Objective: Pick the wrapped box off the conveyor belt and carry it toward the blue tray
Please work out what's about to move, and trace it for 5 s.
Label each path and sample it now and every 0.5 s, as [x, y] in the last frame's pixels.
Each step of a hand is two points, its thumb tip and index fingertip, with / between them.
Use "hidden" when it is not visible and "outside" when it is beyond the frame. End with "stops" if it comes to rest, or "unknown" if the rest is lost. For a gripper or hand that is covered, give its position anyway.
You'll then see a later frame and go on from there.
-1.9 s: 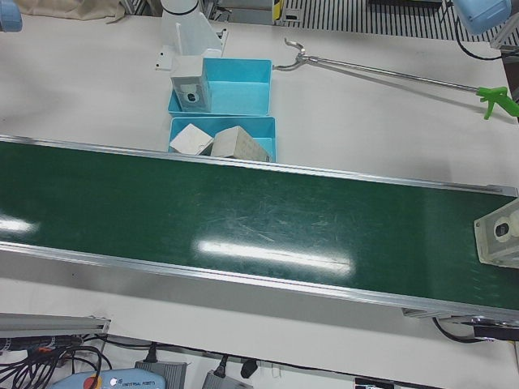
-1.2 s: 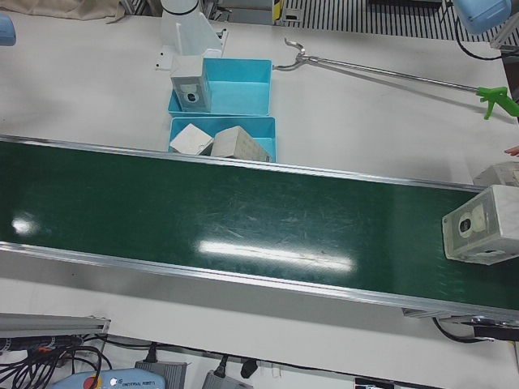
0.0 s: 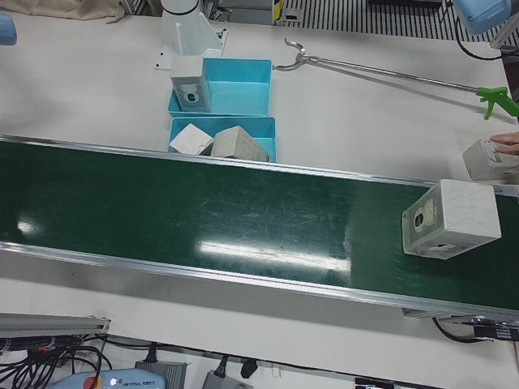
large plastic-wrapped white box: [450, 219] [431, 217] [407, 214] [385, 211] [371, 210] [349, 207] [327, 204] [306, 202] [282, 200] [254, 197] [237, 195]
small white printed box: [492, 159] [497, 175] [495, 166] [493, 155] [496, 168] [499, 175] [502, 181] [502, 183] [500, 179] [496, 173] hidden
human hand: [495, 150]/[490, 139] outside outside [506, 144]/[497, 133] [506, 153]/[503, 145] [510, 160]/[500, 154] [514, 167]/[497, 162] [513, 173]/[500, 166] [503, 171]/[498, 161] [491, 159]/[487, 148] outside

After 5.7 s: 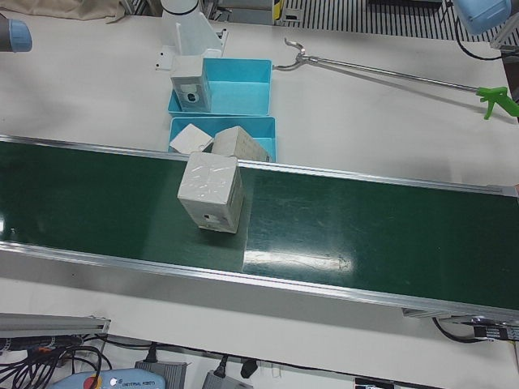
large plastic-wrapped white box: [212, 192] [188, 189] [170, 187] [153, 185] [135, 183] [117, 181] [100, 178] [88, 176] [114, 135] [140, 95] [159, 75]
five-fingered robot hand: outside outside outside outside [51, 140]/[18, 210] [75, 141]/[44, 209] [93, 144]/[70, 207] [102, 152]/[95, 203] [123, 114]/[120, 161] [145, 76]/[145, 119] [159, 57]/[163, 101]

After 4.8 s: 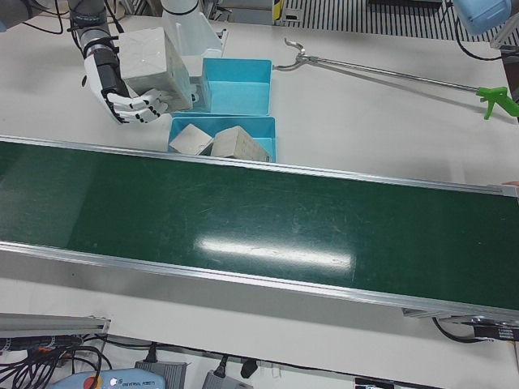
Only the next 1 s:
large plastic-wrapped white box: [156, 70] [164, 81] [171, 89]
five-fingered robot hand: [157, 53]/[161, 94] [162, 61]/[166, 111] [165, 67]/[171, 125]

